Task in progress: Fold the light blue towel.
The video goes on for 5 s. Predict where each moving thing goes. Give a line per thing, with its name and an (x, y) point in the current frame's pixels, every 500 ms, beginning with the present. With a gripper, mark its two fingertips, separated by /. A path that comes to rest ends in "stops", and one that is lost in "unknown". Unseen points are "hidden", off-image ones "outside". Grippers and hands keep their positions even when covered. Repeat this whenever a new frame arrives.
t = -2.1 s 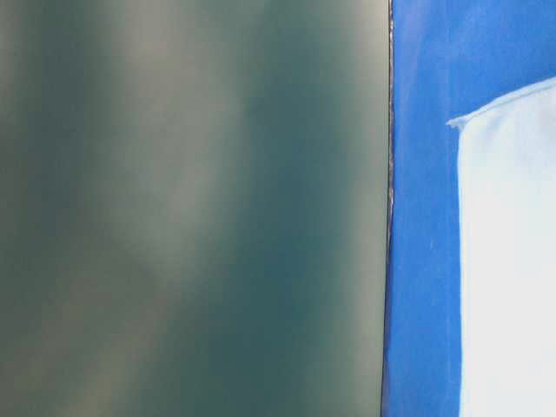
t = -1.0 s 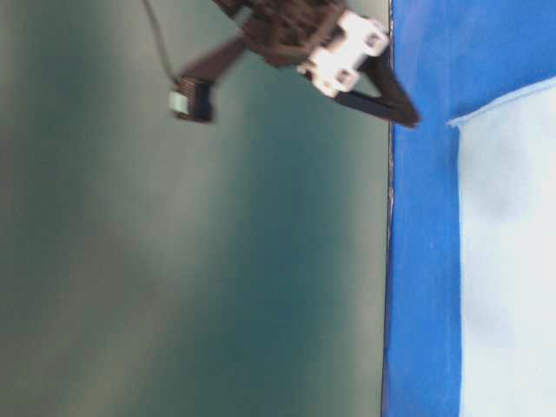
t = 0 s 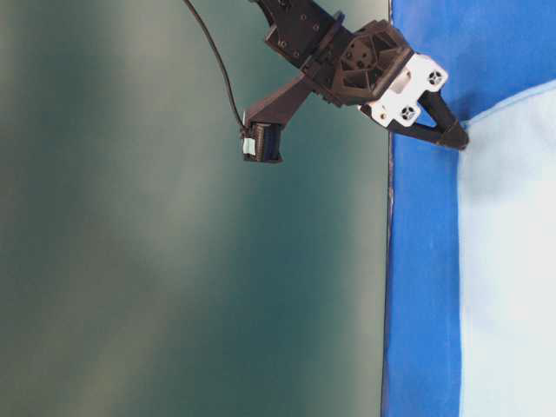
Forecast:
light blue towel: (513, 265) (501, 260) (506, 249) (528, 238) (545, 228) (548, 212) (550, 211) (551, 214) (552, 217) (552, 217) (528, 222)
right gripper: (467, 145)/(464, 142) (434, 147)/(431, 144) (449, 129)/(446, 126) (515, 95)/(511, 92) (554, 61)/(554, 57) (554, 59)/(554, 55) (554, 76)/(554, 71) (554, 97)/(554, 94) (554, 119)/(554, 116) (554, 119)/(553, 116) (501, 113)/(498, 110)

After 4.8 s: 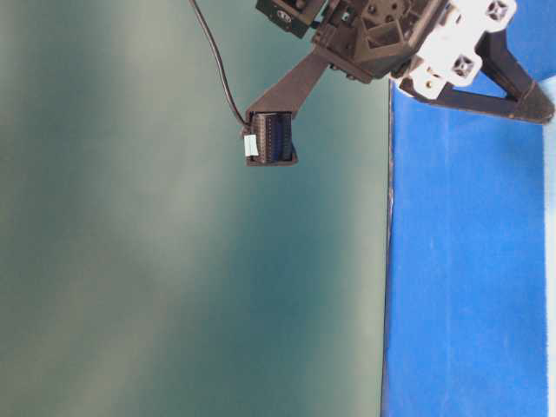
light blue towel: (552, 217) (489, 230) (446, 228) (433, 241) (429, 185) (426, 129) (443, 76) (465, 24) (482, 65) (497, 130) (497, 132)
right gripper: (553, 117)/(549, 115) (418, 106)/(414, 102) (343, 89)/(346, 83) (314, 112)/(316, 107) (292, 143)/(292, 138) (269, 174)/(267, 170) outside outside outside (377, 192)/(375, 189) (385, 196)/(382, 192)
left gripper: outside outside outside outside outside (302, 83)/(291, 77) outside outside outside (554, 189)/(554, 191) (554, 215)/(554, 186)

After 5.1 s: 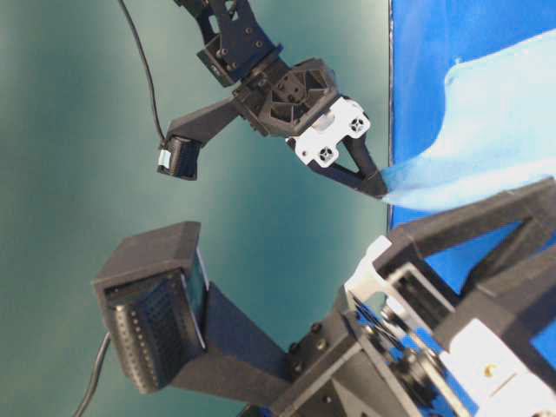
light blue towel: (497, 132) (506, 146) (505, 148) (504, 150) (504, 152) (504, 152) (504, 152) (503, 153) (501, 154) (494, 156) (487, 159)
right gripper: (387, 196)/(382, 192) (380, 189)/(374, 185) outside outside outside (366, 35)/(362, 33) (432, 91)/(426, 87) (459, 109)/(455, 105) (454, 115)/(451, 112) (442, 108)/(440, 104) (429, 97)/(427, 94)
left gripper: (554, 222)/(554, 184) (554, 202)/(482, 176) (464, 266)/(413, 248) (373, 330)/(344, 320) (310, 358)/(299, 354) (358, 263)/(347, 259) (425, 220)/(416, 215) (463, 221)/(457, 217) (457, 227)/(452, 224) (446, 235)/(440, 231) (433, 242)/(427, 239)

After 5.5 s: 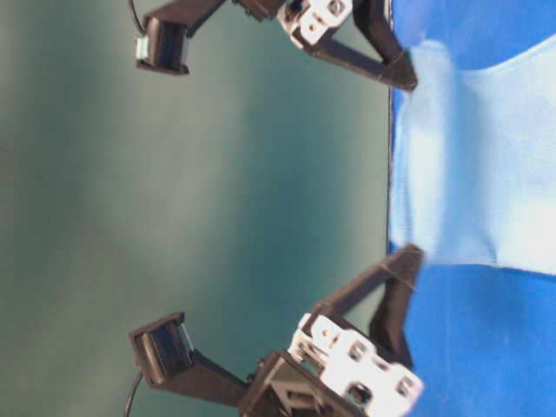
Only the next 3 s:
light blue towel: (480, 161) (521, 139) (527, 152) stops
right gripper: (415, 87)/(414, 83) (488, 46)/(486, 42) (554, 52)/(554, 49) (554, 60)/(531, 63) (422, 41)/(413, 31) outside outside
left gripper: (420, 250)/(414, 247) (532, 259)/(523, 255) (554, 274)/(554, 274) (554, 277)/(534, 263) (425, 351)/(400, 318) outside outside

